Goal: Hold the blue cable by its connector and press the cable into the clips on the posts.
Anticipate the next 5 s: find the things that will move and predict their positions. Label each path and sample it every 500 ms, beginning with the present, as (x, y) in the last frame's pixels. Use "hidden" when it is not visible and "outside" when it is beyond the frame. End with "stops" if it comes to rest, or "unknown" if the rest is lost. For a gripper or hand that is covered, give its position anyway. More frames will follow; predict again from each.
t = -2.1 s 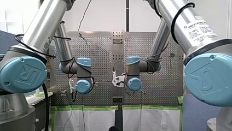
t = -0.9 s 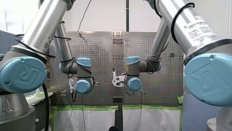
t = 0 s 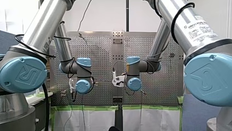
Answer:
blue cable: (92, 93) (92, 93) (92, 93) (92, 93) (92, 93) (92, 96) (92, 99) (91, 101) (88, 96) (91, 89) (91, 83)
robot's left gripper: (91, 80) (91, 80) (91, 80) (91, 80) (91, 80) (91, 80) (91, 85) (90, 88) (88, 81) (90, 73) (89, 65)
robot's right gripper: (124, 78) (124, 78) (124, 78) (124, 78) (123, 78) (123, 78) (121, 89) (121, 97) (118, 83) (117, 72) (117, 64)

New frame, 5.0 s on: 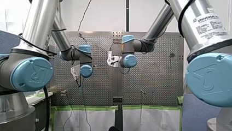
blue cable: (91, 83) (89, 76) (87, 70) (84, 66) (79, 64) (80, 64) (80, 64) (79, 64) (75, 63) (77, 64) (80, 66)
robot's left gripper: (89, 65) (88, 53) (83, 43) (79, 35) (76, 33) (75, 42) (72, 40) (71, 35) (70, 33) (70, 34) (71, 36)
robot's right gripper: (117, 64) (116, 50) (115, 46) (111, 46) (108, 42) (107, 38) (107, 36) (106, 33) (107, 33) (107, 33) (107, 39)

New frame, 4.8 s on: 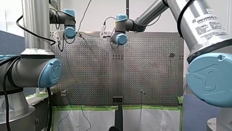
robot's right gripper: (107, 37) (108, 40) (110, 40) (112, 38) (115, 37) (116, 39) (115, 36) (115, 39) stops

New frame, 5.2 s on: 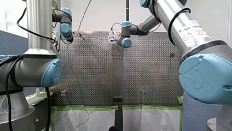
robot's left gripper: (70, 39) (73, 39) (74, 36) (76, 33) (78, 34) (78, 34) (78, 34) (80, 33) (86, 35) stops

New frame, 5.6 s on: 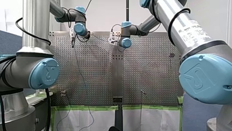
blue cable: (85, 66) (85, 65) (85, 66) (85, 66) (84, 67) (82, 65) (81, 65) (79, 64) (79, 64) stops
robot's left gripper: (88, 35) (88, 33) (88, 33) (89, 33) (91, 37) (94, 46) (96, 53) (96, 59) (98, 67) (99, 69) (101, 74)
robot's right gripper: (116, 41) (115, 41) (115, 41) (116, 42) (116, 47) (118, 54) (119, 59) (121, 73) (125, 82) (128, 88) (130, 92)

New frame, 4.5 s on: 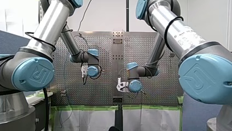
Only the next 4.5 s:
blue cable: (78, 64) (77, 64) (79, 66) (80, 68) (81, 69) (83, 70) (84, 70) (86, 71) stops
robot's left gripper: (99, 69) (101, 74) (104, 81) (109, 88) (115, 94) (119, 92) (123, 94) (127, 90) (130, 88) (129, 89)
robot's right gripper: (128, 88) (130, 92) (131, 97) (136, 99) (142, 100) (149, 97) (156, 102) (158, 100) (159, 99) (160, 97)

